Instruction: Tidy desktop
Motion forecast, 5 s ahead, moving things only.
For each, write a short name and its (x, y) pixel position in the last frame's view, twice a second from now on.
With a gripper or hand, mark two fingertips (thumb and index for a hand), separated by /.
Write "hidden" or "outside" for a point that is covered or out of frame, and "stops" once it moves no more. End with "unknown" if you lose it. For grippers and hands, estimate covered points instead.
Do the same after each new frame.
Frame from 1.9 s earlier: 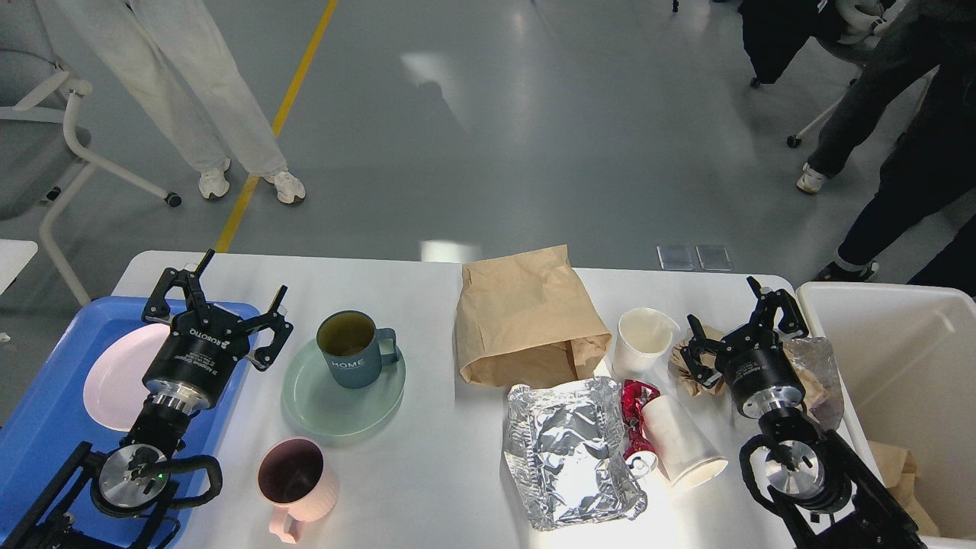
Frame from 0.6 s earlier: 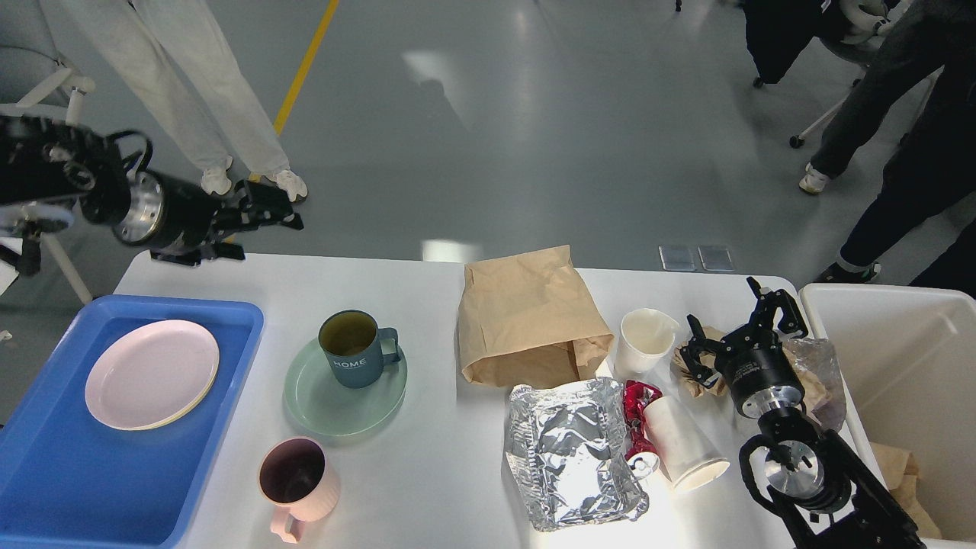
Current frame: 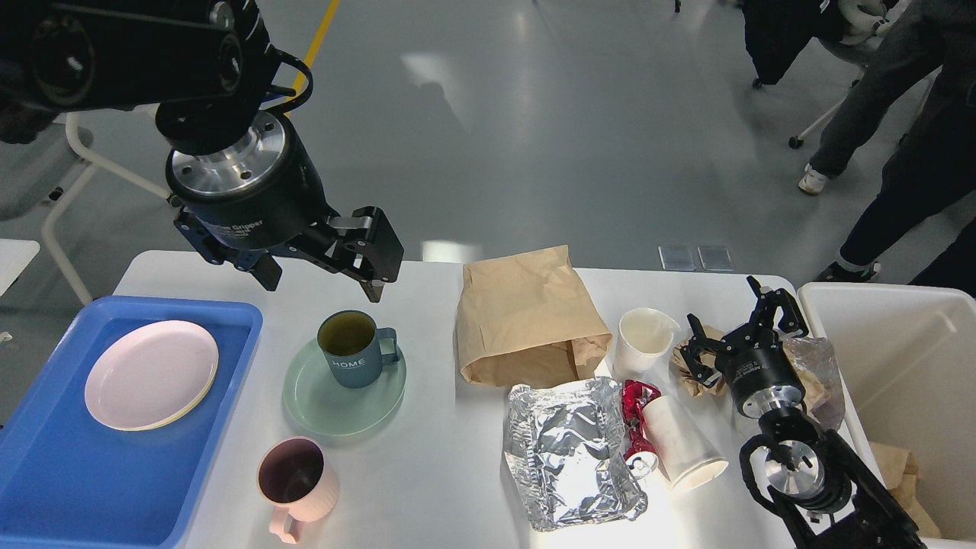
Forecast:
pink mug: (297, 486) (297, 486) (297, 486) (297, 486) (297, 486) (299, 486) (289, 486) (220, 394) (150, 359) (53, 417) (18, 462)
robot's left gripper: (376, 287)/(283, 276) (319, 293)/(216, 292) (302, 342)/(216, 349) (306, 460)/(240, 460) (290, 476)/(236, 472) (269, 488)/(269, 488) (262, 485)/(262, 485) (198, 403)/(198, 403) (135, 355)/(135, 355) outside outside

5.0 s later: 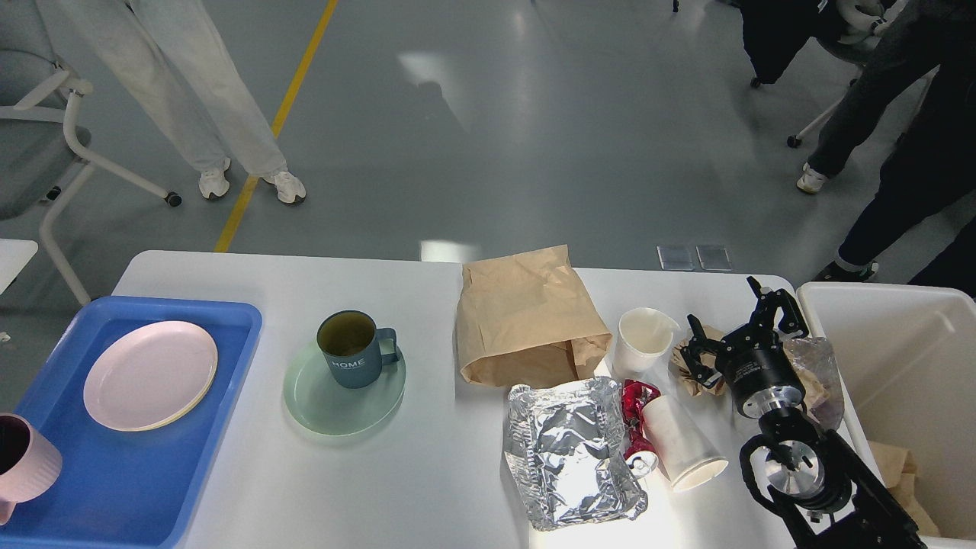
pink mug: (17, 462) (32, 462) stops
robot's left gripper: outside (0, 463)/outside (35, 424)/outside outside (57, 307)/outside (282, 272)/(187, 282) (326, 282)/(228, 295) (332, 292)/(247, 309) (361, 325)/(307, 352) (365, 336)/(320, 369) (337, 331)/(296, 368)

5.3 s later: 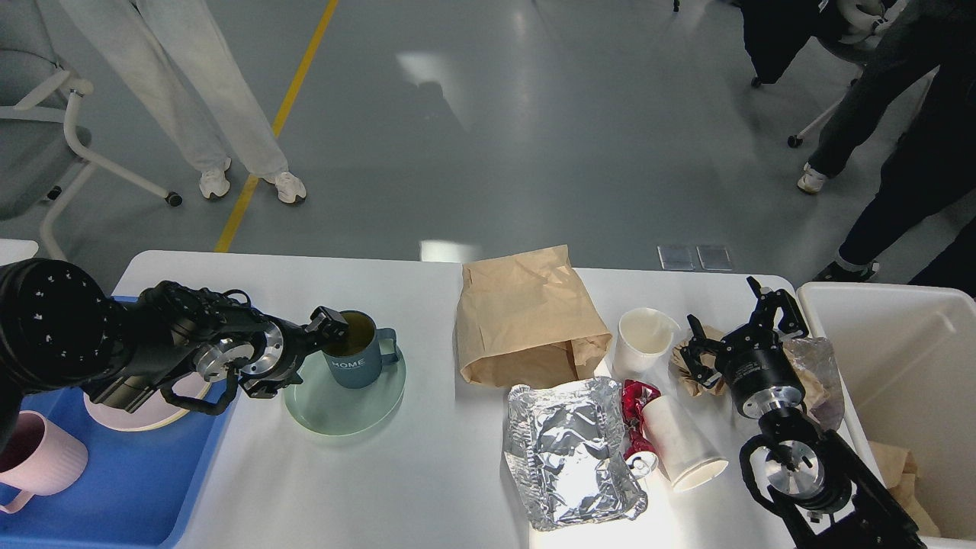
dark teal mug: (354, 349) (355, 353) (325, 322) (254, 275) (198, 281) (136, 384) (120, 444) (115, 467) (105, 474) (108, 483) (108, 482)
human hand: outside outside outside (149, 32)/(148, 49) (127, 78)/(130, 94) (136, 69)/(138, 85) (164, 30)/(160, 45) (183, 3)/(174, 18) outside outside outside
robot's left gripper: (328, 349)/(309, 367) (325, 372)/(325, 372) (308, 359)/(308, 359) (209, 274)/(209, 274) (149, 272)/(149, 272) (82, 386)/(82, 386) (63, 461)/(63, 461) (97, 483)/(97, 483) (63, 485)/(62, 485) (93, 461)/(20, 485) (88, 466)/(12, 492)

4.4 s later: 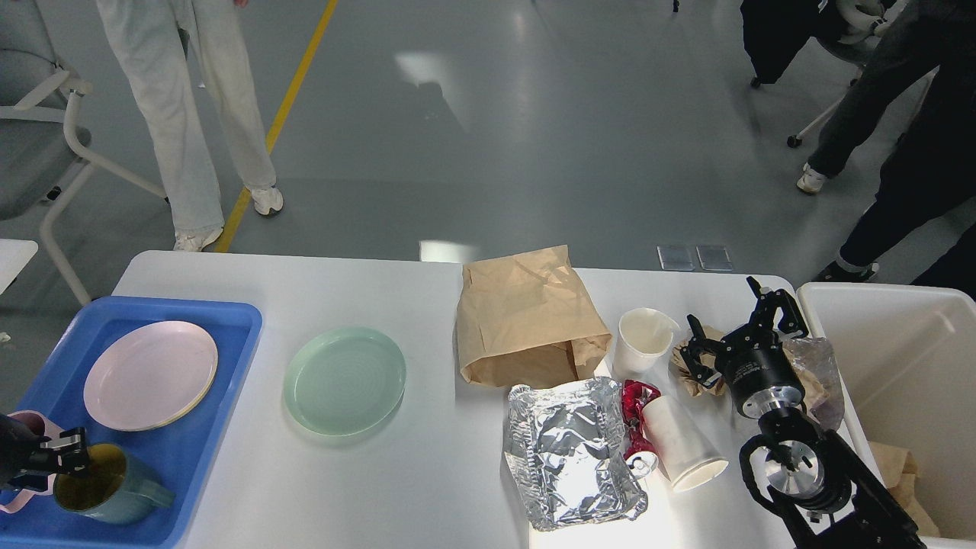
robot's left gripper: (94, 464)/(22, 487) (88, 467)/(13, 493) (45, 372)/outside (278, 252)/(186, 254) (311, 286)/(222, 293) (350, 361)/(290, 390) (312, 389)/(266, 433) (326, 396)/(288, 440) (306, 406)/(287, 430) (309, 430)/(307, 433) (316, 436)/(316, 436)

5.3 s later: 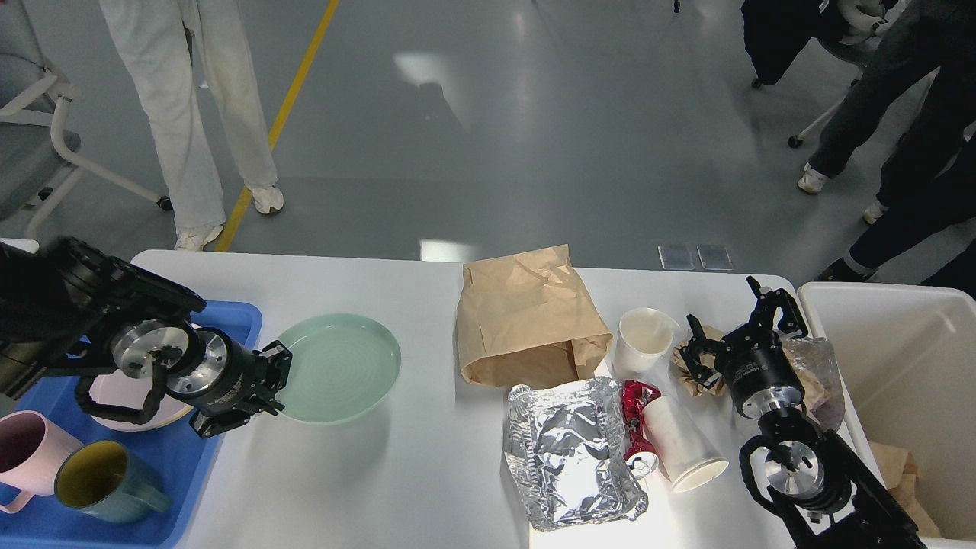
light green plate: (334, 369) (286, 298) (231, 318) (177, 339) (140, 355) (151, 372) stops
robot's left gripper: (272, 408)/(272, 408) (208, 338)/(208, 338) (61, 373)/(61, 373) (65, 406)/(65, 406) (92, 382)/(62, 414) (96, 349)/(46, 401) (172, 158)/(199, 218) (203, 185)/(267, 217) (216, 243)/(278, 271) (207, 233)/(268, 262) (211, 247)/(272, 275)

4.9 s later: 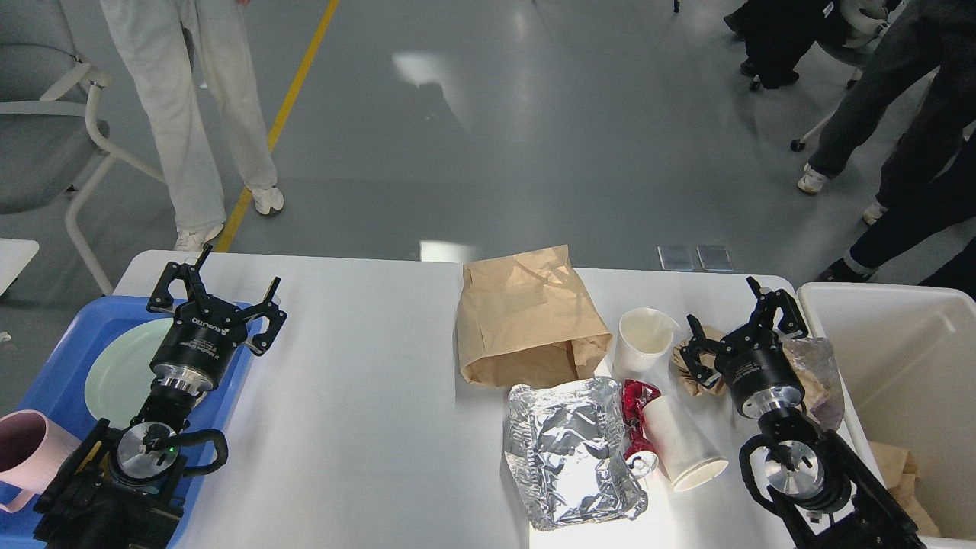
robot's left gripper: (216, 247)/(276, 277) (195, 249)/(260, 274) stops
robot's right gripper: (747, 274)/(693, 309) (747, 274)/(693, 309) (747, 274)/(693, 309) (749, 262)/(696, 298) (772, 262)/(719, 299) (752, 262)/(703, 302) (785, 208)/(731, 250) (817, 224)/(803, 279) (760, 244)/(825, 259) (763, 283)/(859, 263) (756, 296)/(857, 286)

